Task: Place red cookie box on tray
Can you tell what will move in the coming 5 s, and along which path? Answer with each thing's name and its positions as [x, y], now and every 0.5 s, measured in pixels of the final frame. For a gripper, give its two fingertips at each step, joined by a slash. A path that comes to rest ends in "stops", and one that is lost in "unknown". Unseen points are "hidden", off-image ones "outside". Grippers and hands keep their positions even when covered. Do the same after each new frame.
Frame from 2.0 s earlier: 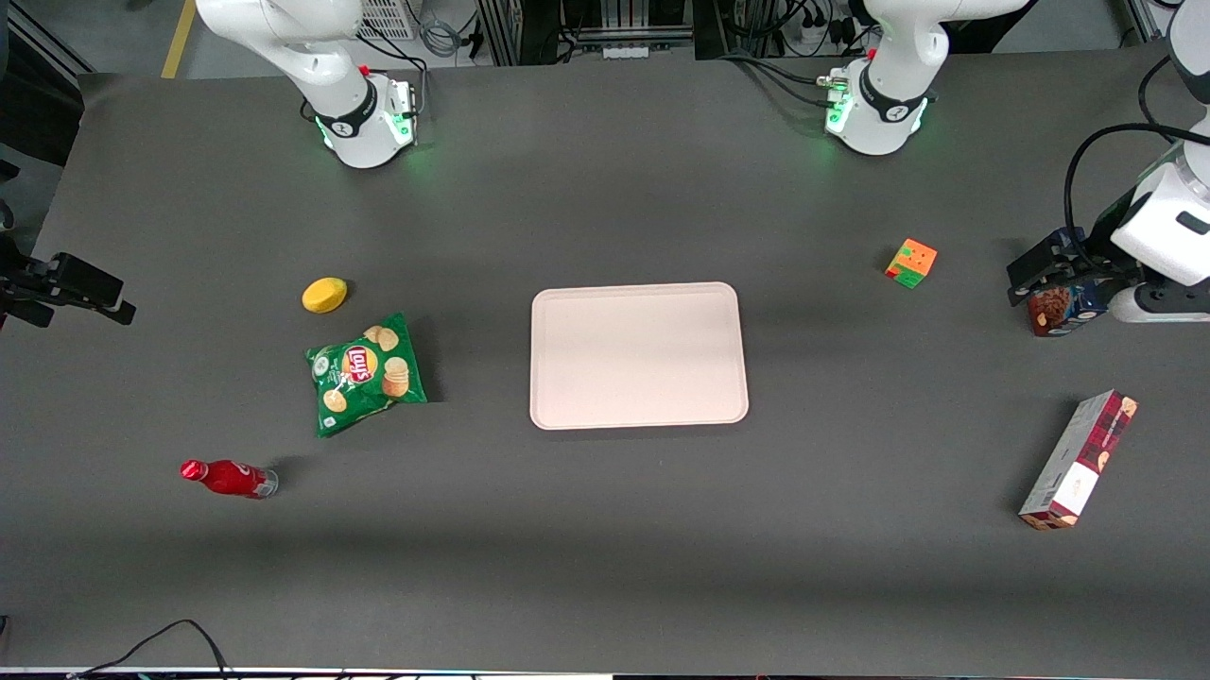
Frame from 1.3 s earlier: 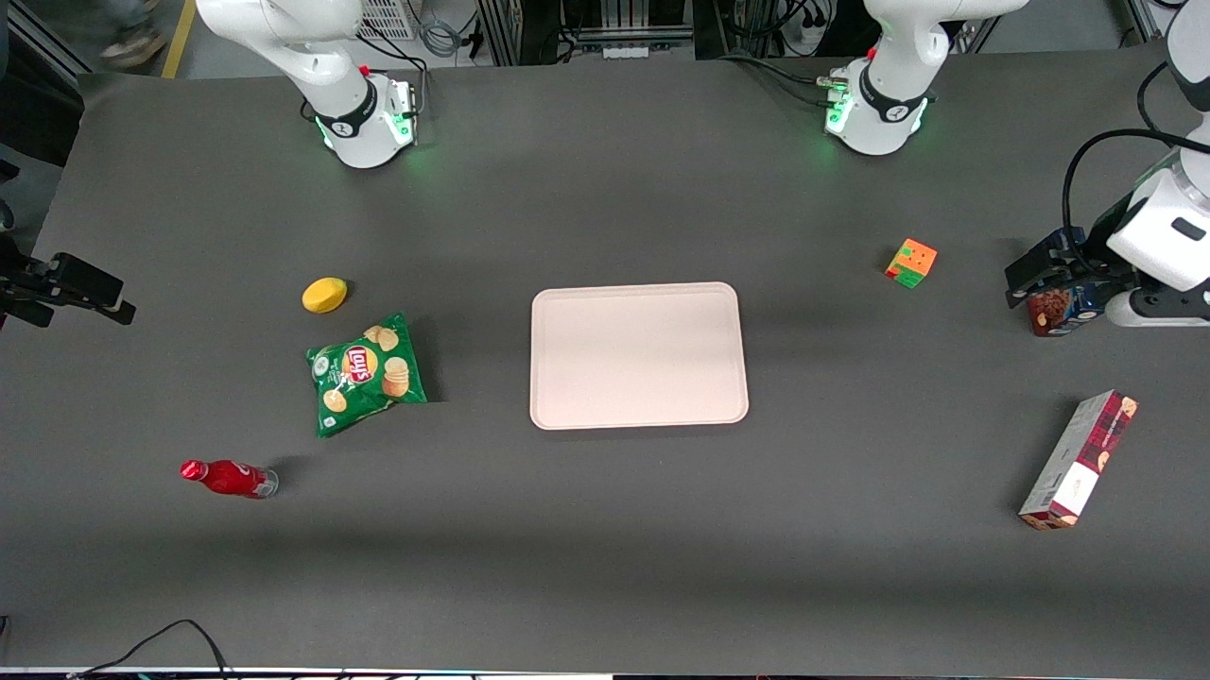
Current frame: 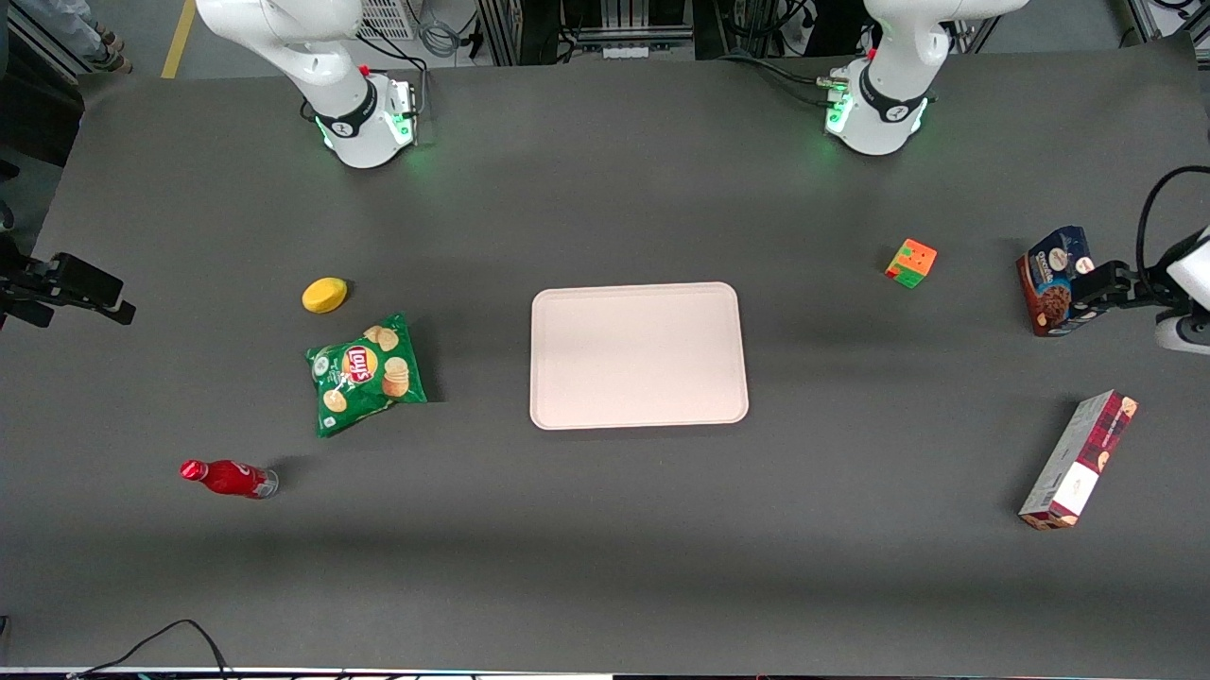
red cookie box: [1080, 459] [1080, 459] [1080, 459] [1080, 459] [1080, 459] [1080, 459] [1080, 459] [1077, 459] [1093, 469] [1177, 431] [1181, 405]
gripper: [1073, 313]/[1153, 324] [1109, 343]/[1190, 373] [1103, 386]/[1175, 421] [1089, 414]/[1154, 449] [1073, 430]/[1135, 462] [1055, 433]/[1112, 465] [1043, 437]/[1096, 468] [1058, 451]/[1077, 463] [1077, 466]/[1094, 477] [1176, 418]/[1198, 430] [1190, 390]/outside

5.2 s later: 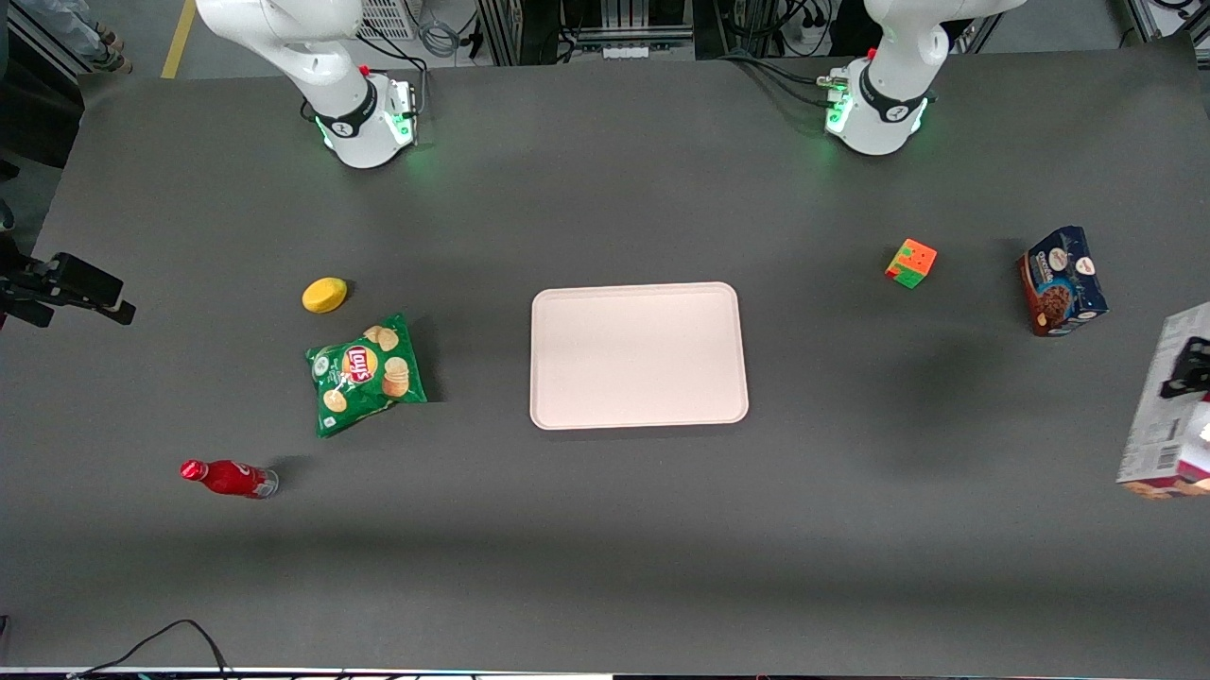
red cookie box: [1176, 399] [1047, 393] [935, 363] [826, 330] [739, 306] [729, 321] [718, 335] [708, 340] stops
gripper: [1160, 391]/[1182, 401] [1022, 391]/[1043, 396] [892, 369]/[912, 369] [784, 332]/[803, 330] [717, 303]/[734, 301] [718, 319]/[733, 317] [706, 338]/[720, 336] [695, 339]/[709, 338] [694, 344]/[708, 343] [695, 345]/[712, 344] [682, 345]/[726, 343]

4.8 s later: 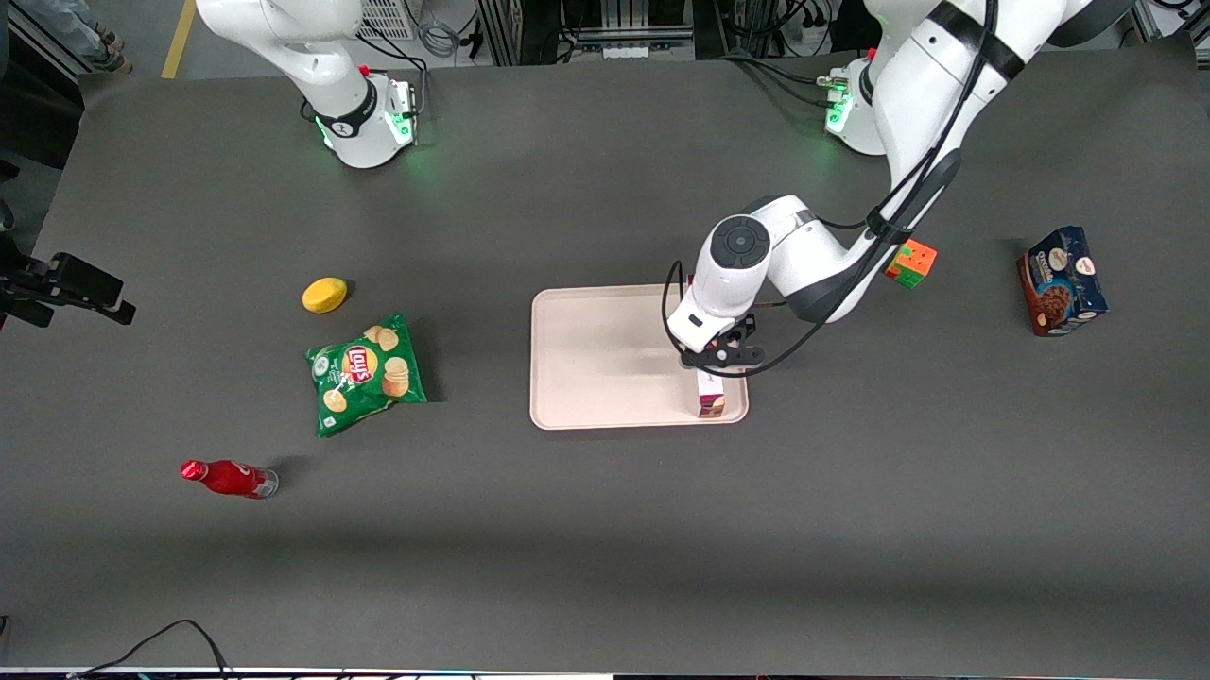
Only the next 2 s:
gripper: [688, 345]/[719, 344] [679, 346]/[729, 344] [683, 359]/[735, 355] [706, 324]/[772, 316] [863, 294]/[945, 290]

